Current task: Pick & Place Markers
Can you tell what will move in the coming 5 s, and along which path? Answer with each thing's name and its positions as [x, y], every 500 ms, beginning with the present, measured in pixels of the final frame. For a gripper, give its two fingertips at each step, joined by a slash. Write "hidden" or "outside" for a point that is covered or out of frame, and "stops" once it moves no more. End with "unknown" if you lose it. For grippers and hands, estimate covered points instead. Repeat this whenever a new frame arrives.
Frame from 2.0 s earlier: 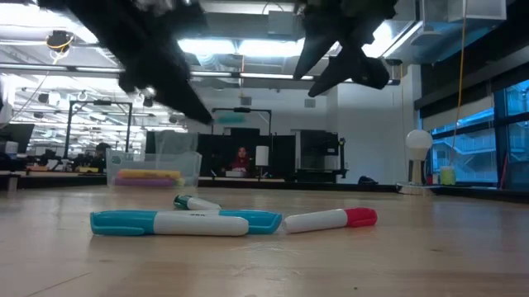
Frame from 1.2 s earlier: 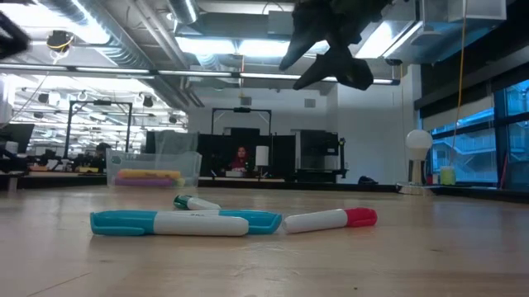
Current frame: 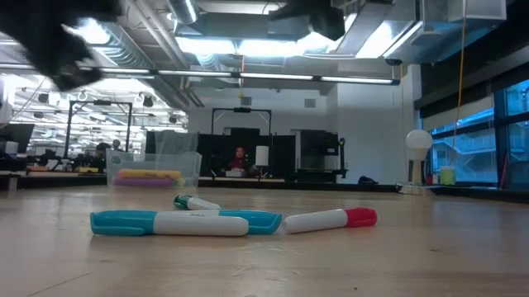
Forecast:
white marker with green cap: [198, 205] [198, 205] [201, 202] [190, 195] hidden hidden hidden hidden hidden hidden hidden
white marker with red cap: [330, 219] [330, 219] [330, 219] [330, 219] [330, 219] [330, 219] [330, 219] [330, 219] [330, 219] [321, 212] [279, 175]
white marker with teal cap: [213, 222] [213, 222] [213, 222] [213, 222] [213, 222] [213, 222] [213, 222] [213, 222] [213, 222] [209, 221] [186, 217]
robot's left gripper: [46, 71]/[21, 41] [216, 136]/[202, 131] [207, 216]/[191, 219] [176, 177]/[173, 177] outside outside outside [174, 96]/[168, 83] [163, 131]/[160, 126] [161, 120]/[160, 116] [159, 120]/[158, 116]
robot's right gripper: outside/[270, 21] [348, 87]/[348, 97] [331, 123]/[332, 132] [305, 132]/[309, 136] [272, 125]/[278, 130] [273, 124]/[279, 130] [356, 126]/[359, 134] [457, 162]/[446, 161] [397, 178]/[368, 185] [354, 230]/[330, 229] [318, 222]/[315, 222]

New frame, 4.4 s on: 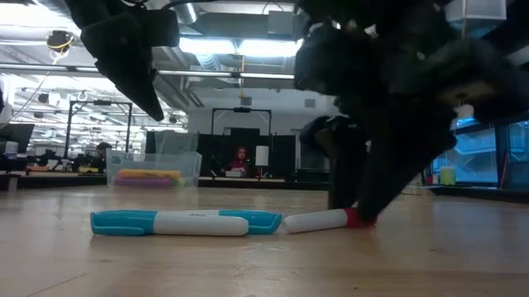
white marker with red cap: [330, 219] [288, 182] [246, 145] [199, 79] [184, 36] [184, 28] [166, 36] [141, 48] hidden hidden hidden
white marker with teal cap: [213, 222] [191, 218] [168, 214] [160, 212] stops
robot's left gripper: [161, 119]/[160, 116] [159, 120]/[158, 116] [156, 114]/[157, 107] [167, 92]/[175, 82] [190, 33]/[196, 14] [194, 18]/[194, 14] [172, 39]/[172, 36] [71, 43]/[69, 37] outside outside outside
robot's right gripper: [361, 225]/[336, 223] [325, 224]/[322, 224] [264, 178]/[265, 179] [200, 83]/[202, 88] [189, 33]/[190, 38] [188, 21]/[189, 27] [187, 18]/[188, 24] [188, 42]/[190, 48] [193, 56]/[194, 63] [229, 111]/[231, 118] [241, 134]/[241, 142]

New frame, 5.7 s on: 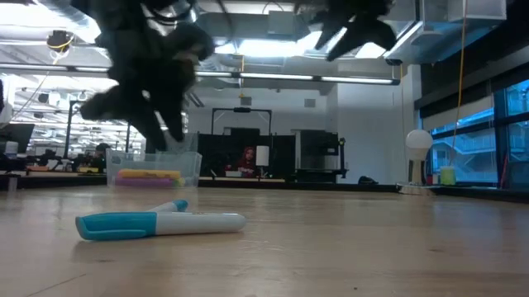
white marker with teal cap: [160, 212] [131, 215] [102, 218] [85, 220] [84, 217] [82, 213] hidden hidden hidden hidden hidden
white marker with teal cap: [160, 224] [155, 226] [151, 228] [149, 229] [149, 229] [149, 229] [149, 229] [149, 229] [149, 229] [135, 225] [111, 219]
robot's left gripper: [163, 147]/[176, 139] [188, 187]/[211, 180] [166, 201]/[188, 198] [146, 159]/[154, 151] [122, 222]/[127, 226] [93, 174]/[93, 174] outside outside [202, 87]/[205, 68] [237, 161]/[254, 143] [164, 235]/[169, 236]
robot's right gripper: [313, 51]/[324, 62] [335, 69]/[343, 74] [337, 66]/[344, 73] [336, 66]/[342, 72] [333, 66]/[339, 71] [333, 66]/[340, 72] [311, 48]/[320, 58] [308, 46]/[317, 56] [307, 44]/[316, 55] [310, 50]/[316, 59] [307, 62]/[313, 69]

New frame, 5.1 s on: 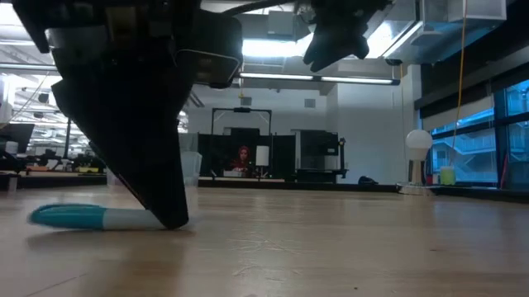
white marker with teal cap: [108, 219] [131, 201] [153, 114] [40, 35] hidden hidden hidden hidden hidden hidden hidden
robot's left gripper: [158, 243]/[162, 247] [162, 222]/[162, 223] [196, 112]/[197, 111] [11, 34]/[7, 28] outside outside [214, 31]/[221, 22] [235, 23]/[241, 20] [222, 31]/[226, 28] [212, 38]/[216, 36] [214, 37]/[216, 32]
robot's right gripper: [306, 65]/[313, 72] [296, 60]/[304, 69] [295, 62]/[304, 71] [293, 92]/[301, 100] [315, 97]/[318, 105] [352, 98]/[341, 106] [394, 107]/[382, 117] [518, 80]/[492, 92] outside outside [509, 172]/[488, 171]

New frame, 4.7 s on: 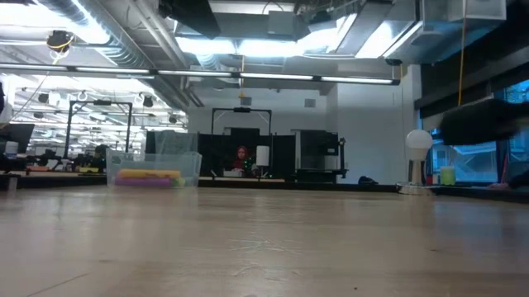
green highlighter: hidden [366, 101] hidden hidden [206, 28] [170, 115] [168, 161] [168, 171] stops
robot's left gripper: [213, 38]/[217, 35] [215, 28]/[216, 21] [219, 8]/outside outside [209, 48]/[208, 47] [168, 125]/[168, 126] [155, 136]/[158, 137] [163, 37]/[167, 33] [116, 24]/[119, 22] [150, 56]/[151, 55] [148, 71]/[148, 71]
robot's right gripper: outside [350, 99]/[347, 102] outside outside outside outside/[235, 10] [248, 14]/[257, 31] [293, 1]/[294, 3] [337, 4]/[337, 4] [365, 23]/[365, 23] [368, 54]/[368, 54]

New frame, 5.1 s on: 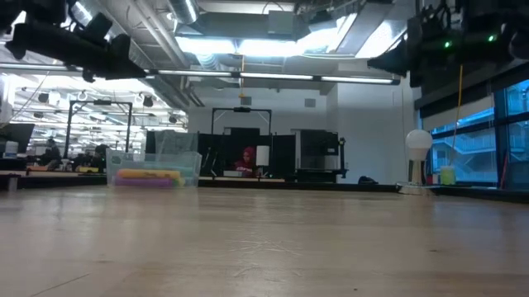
robot's left gripper: [146, 75]/[146, 75] [137, 65]/[137, 65] [137, 51]/[137, 51] [133, 63]/[133, 63] [142, 86]/[142, 86] [150, 80]/[150, 80] [140, 73]/[140, 73] [146, 77]/[146, 77] stops
robot's right gripper: [367, 62]/[367, 62] [377, 86]/[377, 86] [385, 47]/[385, 47] [397, 79]/[397, 79] [397, 94]/[397, 94] [401, 83]/[401, 83] [404, 92]/[404, 92] [401, 97]/[401, 98] [401, 106]/[400, 108] stops

